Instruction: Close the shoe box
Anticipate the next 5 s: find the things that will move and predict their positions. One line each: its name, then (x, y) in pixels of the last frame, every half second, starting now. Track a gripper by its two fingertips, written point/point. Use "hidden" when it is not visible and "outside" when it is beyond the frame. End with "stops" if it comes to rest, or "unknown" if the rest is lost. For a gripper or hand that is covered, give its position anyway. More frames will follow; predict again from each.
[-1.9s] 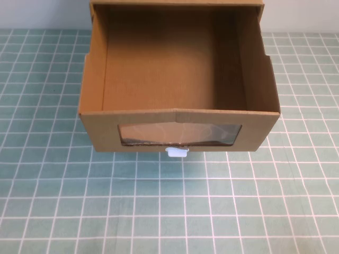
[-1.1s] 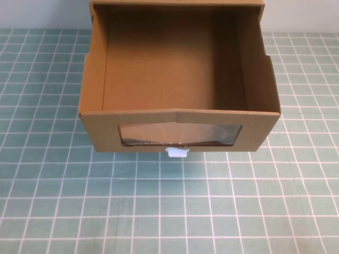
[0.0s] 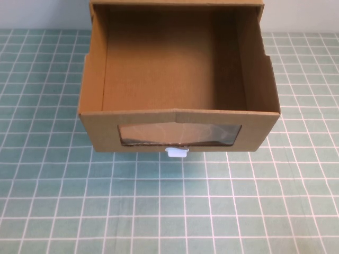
brown cardboard shoe box drawer: (179, 79) (179, 79) (179, 79) (179, 79) (179, 79) (179, 79) (179, 79) (178, 71) (177, 63) (177, 55) (175, 46)
left gripper: outside outside (45, 2)/(45, 8) (88, 1)/(85, 4) (105, 0)/(101, 2) (105, 0)/(101, 2) (105, 0)/(101, 2) (112, 0)/(109, 3) (119, 1)/(117, 4) (127, 1)/(124, 5) (126, 1)/(124, 5)
right gripper: outside outside outside outside outside outside (328, 206)/(329, 195) (277, 156)/(277, 144) (225, 105)/(224, 93) (173, 54)/(172, 42) (170, 35)/(170, 23)

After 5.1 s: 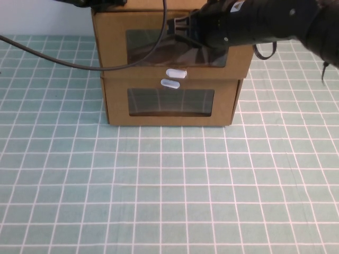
brown cardboard shoe box drawer: (175, 44) (174, 41) (174, 43) (174, 41) (174, 36) stops
left gripper: (126, 1)/(124, 5) (126, 1)/(123, 4) (126, 1)/(123, 5) (123, 1)/(121, 6) outside (15, 43)/(18, 52) outside outside (2, 211)/(6, 216) stops
right gripper: (168, 32)/(168, 21) (166, 35)/(166, 23) (169, 21)/(169, 10) (183, 24)/(183, 12) (230, 30)/(230, 18) outside outside outside (332, 238)/(337, 229) outside outside

